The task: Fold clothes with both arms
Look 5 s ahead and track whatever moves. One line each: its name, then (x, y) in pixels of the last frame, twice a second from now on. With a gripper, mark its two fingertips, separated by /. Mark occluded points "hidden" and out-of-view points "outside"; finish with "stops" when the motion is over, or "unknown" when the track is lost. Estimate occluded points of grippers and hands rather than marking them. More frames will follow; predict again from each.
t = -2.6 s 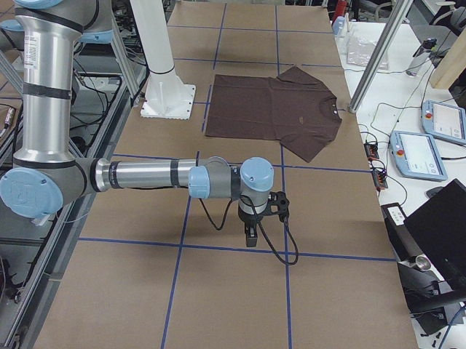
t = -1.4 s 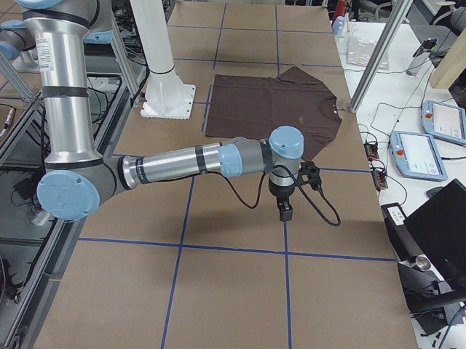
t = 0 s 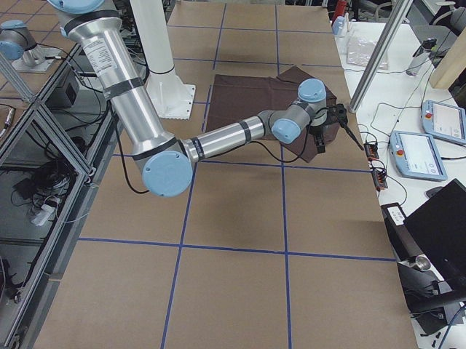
robot's right gripper: (320, 134)/(323, 151) (321, 137)/(324, 151) (316, 142)/(318, 154) (309, 149)/(311, 159) (307, 153)/(309, 163) (307, 154)/(308, 164) (307, 154)/(308, 163) (307, 156)/(308, 165) (308, 158)/(308, 164) (310, 156)/(310, 156) (311, 138)/(311, 138)

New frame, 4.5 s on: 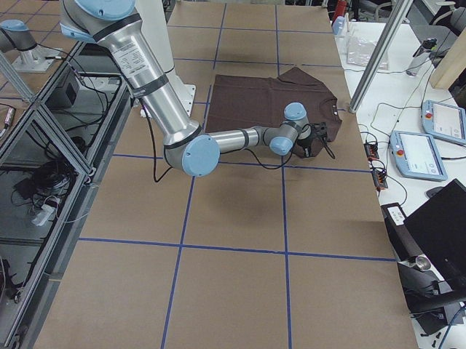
robot's left gripper: outside outside outside outside outside (294, 0)/(287, 7) (301, 30)/(298, 36) (298, 51)/(298, 54) (296, 61)/(297, 65) (296, 66)/(297, 69) (295, 67)/(296, 70)
robot's right gripper: (310, 156)/(310, 156) (311, 138)/(311, 138) (308, 122)/(308, 122) (307, 121)/(307, 121) (308, 116)/(308, 119) (314, 107)/(317, 120) (317, 124)/(323, 139) (317, 130)/(323, 146) stops

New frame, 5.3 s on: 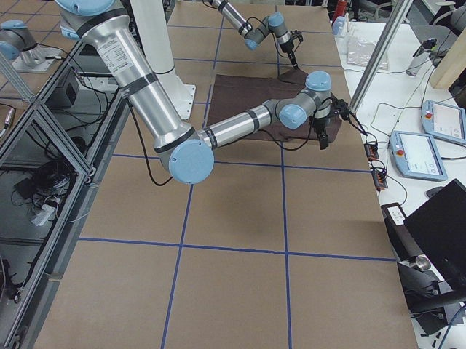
robot's left gripper: (295, 68)/(296, 70) (296, 70)/(296, 70) (299, 70)/(299, 70) (296, 77)/(296, 77) (295, 83)/(295, 83) (294, 80)/(297, 85) (283, 71)/(284, 77) (254, 69)/(254, 74) (231, 73)/(231, 77) (223, 74)/(224, 78) (219, 74)/(219, 79)
robot's right gripper: (317, 133)/(323, 148) (317, 133)/(322, 149) (317, 133)/(322, 148) (317, 132)/(322, 148) (316, 133)/(322, 148) (310, 127)/(314, 143) (277, 106)/(277, 122) (238, 103)/(234, 118) (230, 103)/(226, 118) stops

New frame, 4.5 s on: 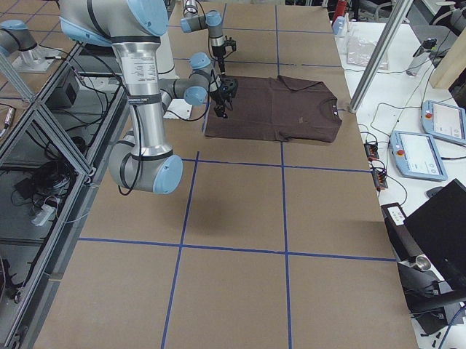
robot's right gripper: (230, 103)/(226, 118) (230, 103)/(226, 118) (230, 103)/(226, 118) (230, 103)/(226, 117) (230, 103)/(226, 117) (230, 103)/(226, 118) (230, 109)/(226, 120) (221, 116)/(217, 126) (217, 123)/(213, 131) (216, 127)/(213, 135) (216, 129)/(212, 136)

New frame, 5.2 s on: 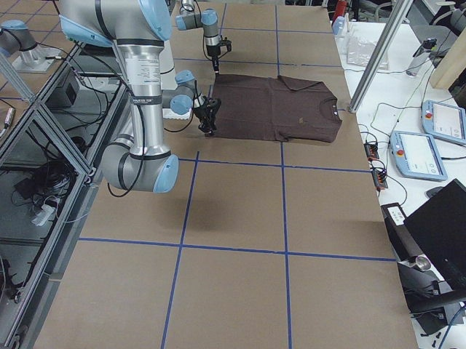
dark brown T-shirt: (272, 108) (272, 108) (272, 108) (272, 108) (272, 108) (272, 108) (270, 107) (263, 104) (256, 100) (253, 98) (260, 101)
robot's left gripper: (217, 77)/(217, 77) (217, 77)/(217, 77) (217, 77)/(217, 77) (217, 77)/(217, 77) (217, 77)/(217, 77) (217, 77)/(217, 77) (217, 77)/(217, 77) (216, 71)/(216, 71) (208, 45)/(208, 45) (212, 42)/(212, 42) (246, 45)/(246, 45)
robot's right gripper: (215, 130)/(212, 136) (213, 132)/(213, 132) (212, 131)/(211, 133) (211, 129)/(207, 137) (209, 131)/(206, 139) (209, 132)/(206, 137) (208, 132)/(208, 132) (209, 121)/(209, 121) (198, 97)/(197, 98) (199, 88)/(199, 89) (229, 91)/(229, 91)

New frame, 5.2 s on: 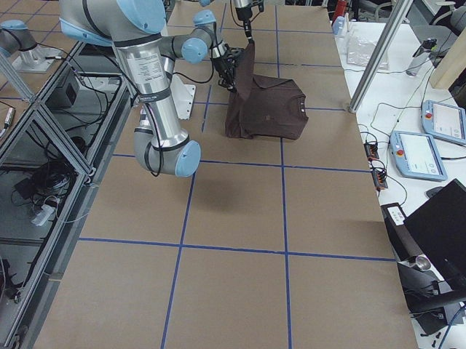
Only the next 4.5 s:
dark brown T-shirt: (263, 103) (269, 105) (272, 105) stops
robot's left gripper: (257, 45)/(257, 45) (282, 59)/(282, 60) (292, 69)/(292, 69) (293, 70)/(293, 71) (291, 62)/(290, 70) (266, 60)/(264, 67) (255, 69)/(255, 71) (255, 72)/(255, 74) stops
robot's right gripper: (242, 94)/(242, 94) (274, 109)/(274, 109) (294, 124)/(294, 124) (299, 129)/(298, 130) (299, 124)/(297, 133) (292, 117)/(292, 130) stops

